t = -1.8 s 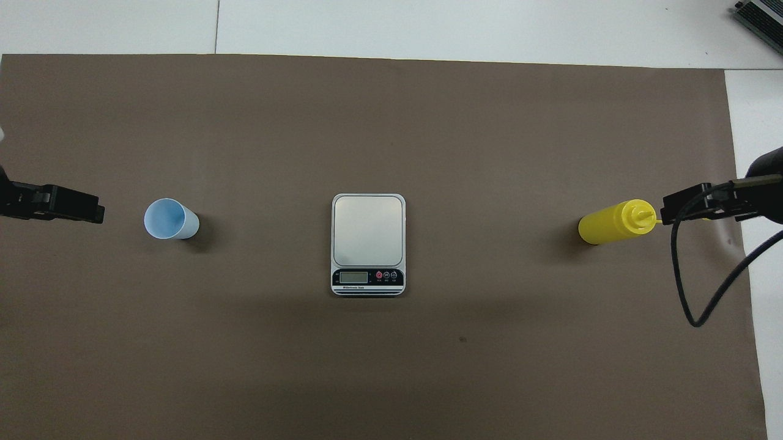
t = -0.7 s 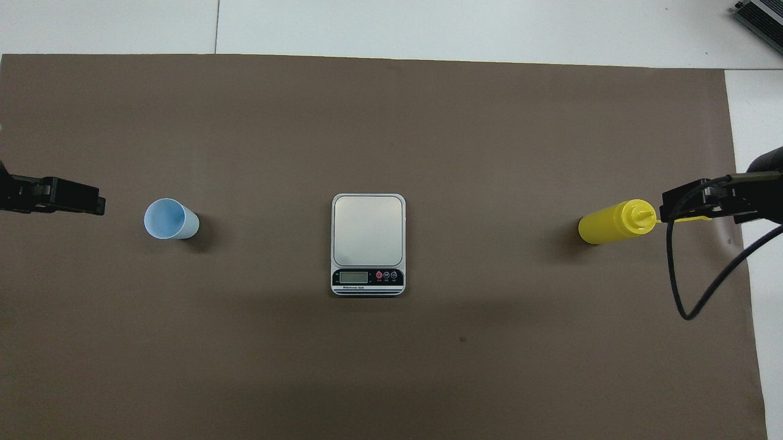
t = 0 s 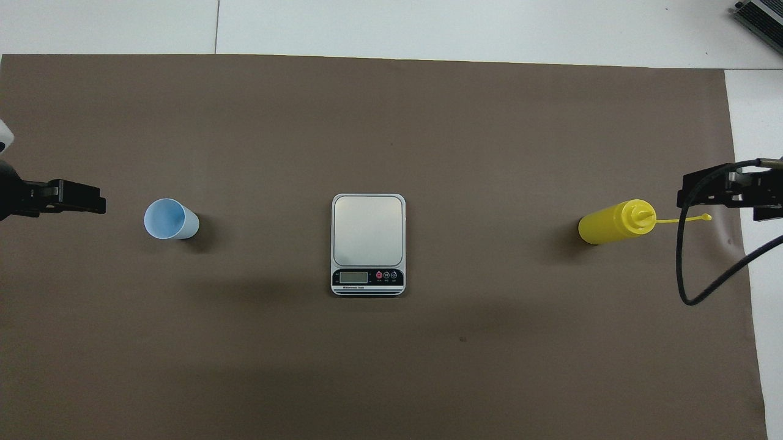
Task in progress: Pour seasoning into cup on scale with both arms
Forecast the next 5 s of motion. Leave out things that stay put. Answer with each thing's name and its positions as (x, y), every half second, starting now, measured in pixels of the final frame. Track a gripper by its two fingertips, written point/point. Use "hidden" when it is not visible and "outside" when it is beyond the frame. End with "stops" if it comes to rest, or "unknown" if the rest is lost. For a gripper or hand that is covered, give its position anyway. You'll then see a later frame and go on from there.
blue cup: (171, 219) (171, 219) (171, 219) (171, 219) (171, 219) (171, 219) (170, 215) (165, 203) (211, 198) (279, 202) (340, 222)
robot's left gripper: (97, 204)/(33, 208) (116, 208)/(62, 215) (143, 214)/(95, 228) (157, 218)/(114, 237) (173, 218)/(132, 237) (174, 222)/(140, 238) (158, 226)/(157, 227) (141, 209)/(140, 209) (191, 204)/(190, 204) (273, 206)/(272, 206) (326, 224)/(325, 225)
robot's right gripper: (756, 210)/(684, 198) (753, 209)/(682, 197) (743, 214)/(674, 203) stops

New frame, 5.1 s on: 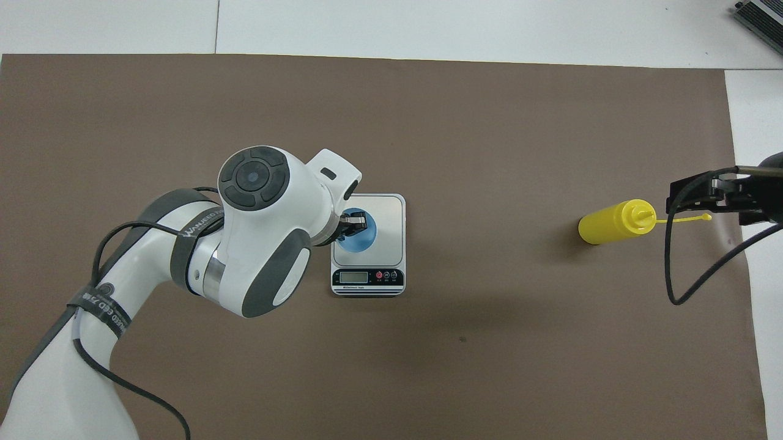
robot's left gripper: (339, 232)/(337, 232) (346, 240)/(345, 240) (349, 236)/(347, 236) (351, 236)/(350, 237) (362, 235)/(345, 237) (359, 219)/(312, 226) (302, 192)/(250, 203) (235, 191)/(180, 194) (170, 195)/(115, 192) (126, 212)/(62, 207) (116, 217)/(53, 214)
robot's right gripper: (742, 215)/(672, 205) (742, 215)/(672, 205) (742, 215)/(672, 205) (742, 215)/(672, 205) (742, 215)/(672, 205) (742, 215)/(672, 205) (744, 216)/(675, 205) (751, 215)/(682, 208) (763, 215)/(705, 219) (757, 223)/(713, 243) (733, 228)/(699, 254)

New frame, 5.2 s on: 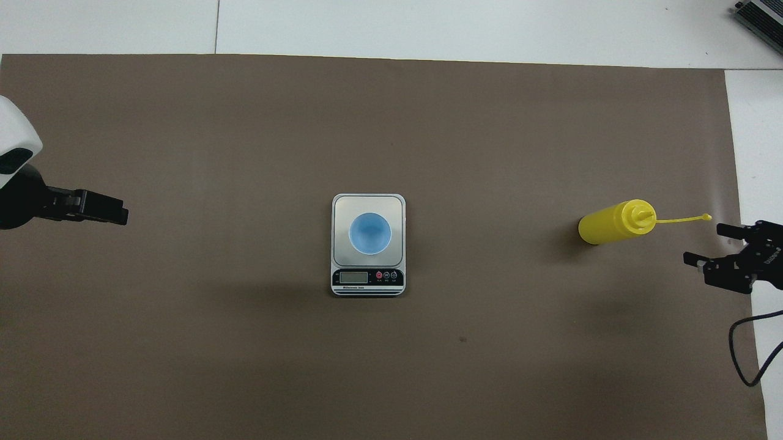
yellow squeeze bottle: (617, 222) (617, 222) (617, 222) (616, 222) (614, 220) (613, 219) (612, 216) (612, 203) (617, 190) (615, 184) (608, 178)
robot's left gripper: (119, 215)/(57, 212) (109, 215)/(45, 210) (104, 194)/(38, 189) (108, 196)/(43, 191) (113, 197)/(50, 192) (107, 197)/(43, 193) (97, 196)/(33, 194) stops
robot's right gripper: (719, 228)/(687, 255) (686, 227)/(659, 256) (669, 223)/(642, 254) (633, 227)/(609, 257) (614, 213)/(592, 245) (617, 196)/(592, 227) (609, 193)/(585, 223) (598, 188)/(583, 206) (600, 176)/(587, 192) (595, 171)/(581, 188) (596, 170)/(583, 189)

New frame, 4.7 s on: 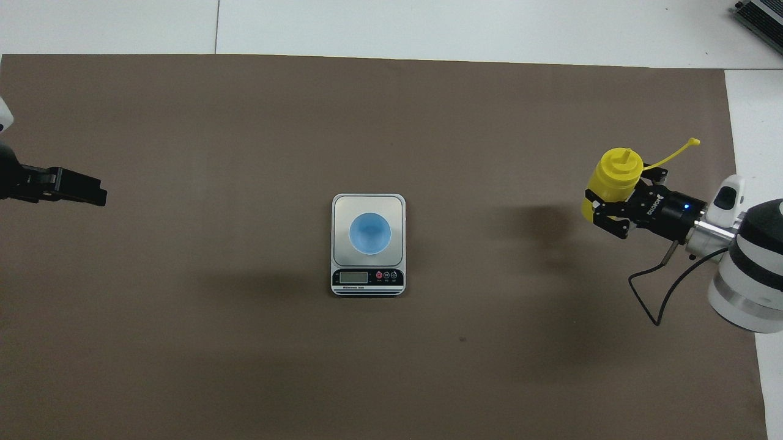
yellow squeeze bottle: (613, 183) (606, 175) (599, 162) (595, 143) (549, 147) (479, 171) (451, 182) (445, 194) (444, 201) stops
robot's right gripper: (595, 173)/(582, 190) (591, 166)/(577, 186) (580, 155)/(567, 177) (595, 131)/(582, 155) (556, 135)/(545, 163) (479, 155)/(478, 182) (452, 164)/(457, 189) (442, 177)/(450, 200) (443, 183)/(453, 206) stops

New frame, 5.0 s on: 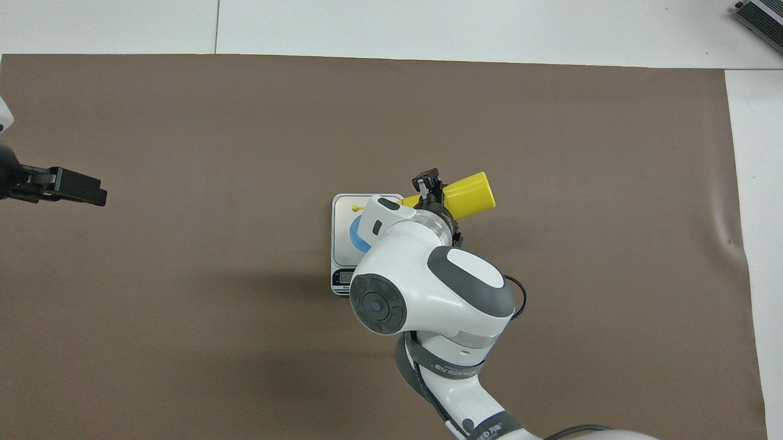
yellow squeeze bottle: (444, 203) (443, 202) (444, 203) (462, 194) (499, 179) (540, 170) (574, 173) (590, 182) (597, 188) (597, 199) (595, 206)
robot's right gripper: (444, 184)/(453, 206) (445, 182)/(452, 205) (443, 184)/(446, 209) (471, 176)/(469, 204) (503, 167)/(498, 196) (538, 156)/(530, 183) (560, 162)/(552, 188) (576, 169)/(566, 193) (579, 176)/(569, 198) (580, 185)/(570, 207) (576, 191)/(566, 211)

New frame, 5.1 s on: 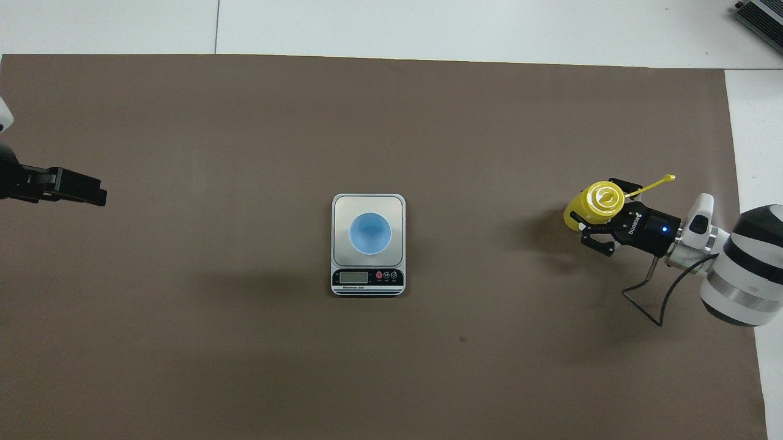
robot's right gripper: (576, 191)/(567, 211) (576, 194)/(566, 214) (589, 187)/(570, 220) (592, 190)/(571, 226) (597, 212)/(580, 249) (621, 217)/(608, 256) (660, 209)/(647, 252) (698, 200)/(677, 243) (706, 200)/(677, 241) (691, 209)/(648, 231) (678, 222)/(622, 227)

